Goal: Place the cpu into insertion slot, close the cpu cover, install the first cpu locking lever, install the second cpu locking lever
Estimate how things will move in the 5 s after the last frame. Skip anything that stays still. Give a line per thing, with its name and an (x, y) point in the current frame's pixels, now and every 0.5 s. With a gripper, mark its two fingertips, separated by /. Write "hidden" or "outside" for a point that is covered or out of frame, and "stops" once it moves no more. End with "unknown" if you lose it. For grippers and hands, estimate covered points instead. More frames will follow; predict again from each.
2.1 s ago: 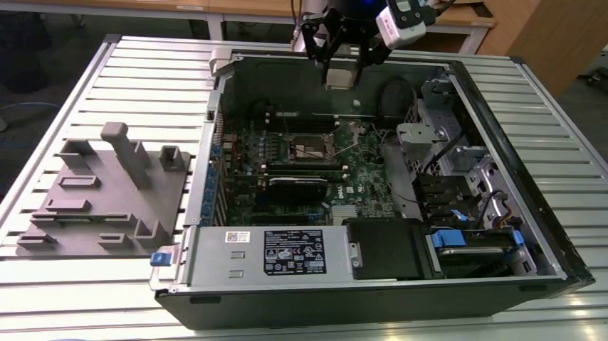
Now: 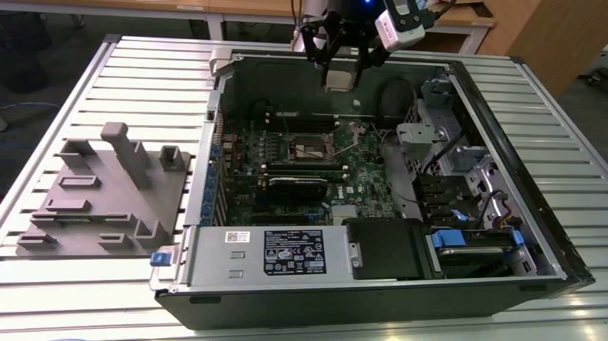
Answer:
silver CPU chip: (339, 81) (339, 82) (338, 83) (338, 84) (337, 85) (337, 86) (337, 88) (337, 90) stops
gripper: (352, 85)/(324, 83) (352, 86)/(324, 84) (351, 86)/(324, 84) (351, 87)/(324, 85) (351, 89)/(324, 87) (350, 91)/(323, 89) (350, 93)/(323, 91) stops

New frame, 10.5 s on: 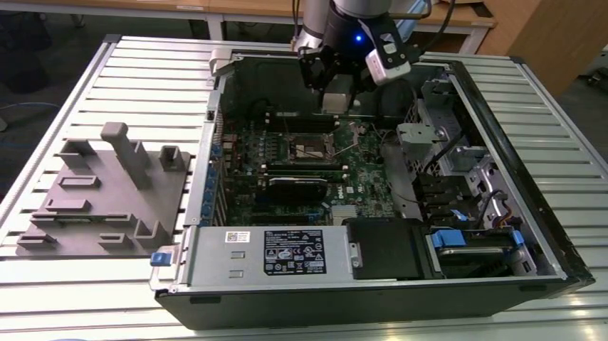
silver CPU chip: (334, 103) (334, 104) (334, 105) (334, 107) (333, 108) (333, 109) (332, 110) (331, 111) (329, 112) (327, 113) (324, 113)
gripper: (346, 107)/(321, 106) (346, 108)/(321, 106) (346, 108)/(321, 107) (346, 110)/(320, 108) (345, 112)/(320, 110) (345, 113)/(320, 112) (344, 114)/(319, 112) (343, 115)/(318, 113) (341, 115)/(316, 114) (339, 116)/(314, 114) (336, 117)/(311, 115)

